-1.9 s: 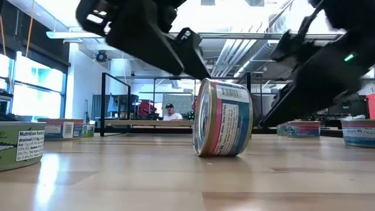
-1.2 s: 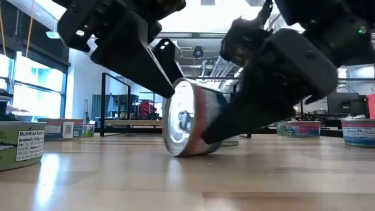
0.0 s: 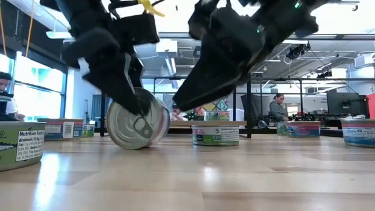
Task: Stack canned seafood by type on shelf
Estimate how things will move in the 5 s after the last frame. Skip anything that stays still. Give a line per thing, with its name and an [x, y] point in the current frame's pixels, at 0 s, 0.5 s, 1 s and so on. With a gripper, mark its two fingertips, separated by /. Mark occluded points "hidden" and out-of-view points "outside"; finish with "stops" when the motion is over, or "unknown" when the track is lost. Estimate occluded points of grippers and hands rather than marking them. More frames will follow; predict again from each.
pink and blue salmon can: [138, 119] [141, 118] [145, 118] [145, 119] [145, 119] [138, 120] [128, 120] [115, 121] [100, 122] [99, 127] [95, 132]
robot's left gripper: [147, 107]/[139, 110] [144, 90]/[141, 89] [145, 82]/[129, 75] [154, 86]/[141, 86] [162, 107]/[148, 112] [155, 116]/[147, 116] [149, 126]/[142, 125] [127, 123]/[119, 121] [119, 118]/[109, 114] [124, 120]/[113, 116] [143, 94]/[136, 89]
robot's right gripper: [180, 99]/[185, 108] [214, 88]/[213, 94] [215, 89]/[215, 93] [214, 88]/[215, 93] [213, 86]/[214, 92] [213, 86]/[213, 92] [213, 86]/[214, 91] [214, 87]/[214, 92] [213, 86]/[214, 91] [212, 85]/[212, 91] [239, 84]/[238, 80]

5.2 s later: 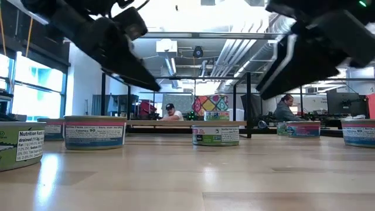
green Bumble Bee tuna can: [216, 135] [218, 136] [219, 136] [214, 136] [208, 136] [219, 130] [237, 122] [240, 121] [239, 121] [242, 121] [237, 121]
robot's left gripper: [162, 90]/[157, 84] [197, 117]/[202, 116] [205, 132]/[206, 130] [205, 132]/[205, 131] [204, 128]/[204, 128] [192, 141]/[192, 141] [195, 138]/[195, 138] [206, 128]/[206, 128] [206, 128]/[206, 128] [206, 128]/[206, 128] [211, 121]/[211, 121]
robot's right gripper: [264, 100]/[260, 94] [251, 126]/[253, 123] [252, 118]/[249, 116] [240, 108]/[241, 111] [234, 108]/[235, 114] [233, 106]/[226, 107] [235, 103]/[233, 100] [256, 107]/[261, 107] [232, 121]/[248, 122] [235, 121]/[251, 121] [278, 130]/[279, 127]

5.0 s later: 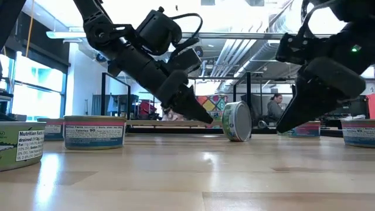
green Bumble Bee tuna can: [237, 121] [234, 121] [231, 123] [228, 128] [224, 132] [221, 136] [221, 136] [220, 136] [221, 136] stops
robot's left gripper: [210, 122]/[210, 122] [204, 125]/[204, 125] [219, 113]/[219, 113] [218, 119]/[218, 119] [194, 141]/[194, 141] [194, 118]/[194, 118] [208, 122]/[208, 122] [208, 128]/[208, 128] [213, 119]/[213, 119] [205, 132]/[205, 132] [211, 128]/[211, 128]
robot's right gripper: [278, 130]/[279, 127] [254, 127]/[262, 123] [232, 113]/[242, 114] [226, 99]/[235, 104] [223, 98]/[231, 102] [252, 97]/[251, 99] [255, 92]/[251, 95] [258, 89]/[250, 93] [256, 105]/[247, 105] stops

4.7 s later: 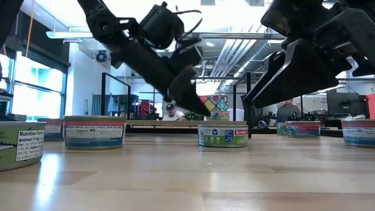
green Bumble Bee tuna can: [223, 136] [224, 135] [224, 135] [223, 135] [221, 131] [209, 119] [198, 120] [207, 118] [220, 117] [218, 117] [215, 115]
robot's left gripper: [210, 115]/[210, 115] [211, 129]/[211, 129] [209, 132]/[209, 132] [209, 133]/[209, 133] [204, 137]/[204, 137] [202, 141]/[202, 141] [204, 138]/[204, 138] [194, 103]/[194, 103] [210, 62]/[210, 64] [204, 79]/[202, 83] [203, 109]/[202, 116]
robot's right gripper: [255, 105]/[247, 105] [256, 106]/[247, 105] [248, 108]/[241, 96] [251, 144]/[235, 120] [237, 137]/[226, 111] [229, 137]/[219, 116] [214, 123]/[212, 114] [220, 110]/[219, 106] [236, 120]/[236, 117] [231, 117]/[232, 114] [229, 117]/[230, 114]

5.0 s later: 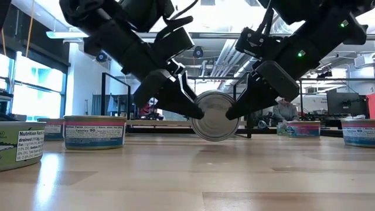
green Bumble Bee tuna can: [215, 115] [216, 118] [209, 93] [202, 69] [207, 86] [214, 97] [216, 103] [216, 106] stops
robot's left gripper: [203, 109]/[202, 116] [203, 111]/[202, 115] [203, 111]/[202, 115] [154, 82]/[155, 91] [140, 57]/[145, 67] [138, 53]/[143, 63] [138, 53]/[143, 63] [138, 53]/[143, 63] [137, 54]/[143, 63] [133, 66]/[139, 73] [136, 62]/[144, 68]
robot's right gripper: [229, 117]/[230, 114] [218, 105]/[218, 101] [217, 103]/[216, 99] [201, 57]/[203, 53] [203, 82]/[204, 77] [210, 95]/[211, 89] [210, 99]/[211, 93] [212, 102]/[214, 94] [195, 86]/[196, 83] [280, 81]/[272, 83] outside

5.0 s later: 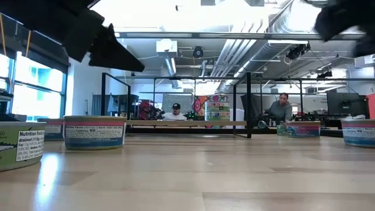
green albacore tuna can: hidden hidden [357, 143] [301, 139] [279, 138] stops
robot's left gripper: [136, 62]/[144, 68] [145, 58]/[153, 62] [153, 60]/[160, 62] [154, 56]/[157, 60] [135, 36]/[138, 28] [91, 69]/[102, 66] [68, 96]/[85, 95] [56, 97]/[68, 98] [71, 113]/[71, 113] [71, 124]/[71, 124] [69, 127]/[69, 127]
robot's right gripper: outside outside [366, 136]/[363, 138] [259, 115]/[259, 116] [237, 81]/[237, 81] [224, 78]/[224, 78] [251, 65]/[249, 64] [284, 28]/[281, 30] [282, 29]/[279, 31] [283, 30]/[280, 32] [284, 34]/[282, 36]

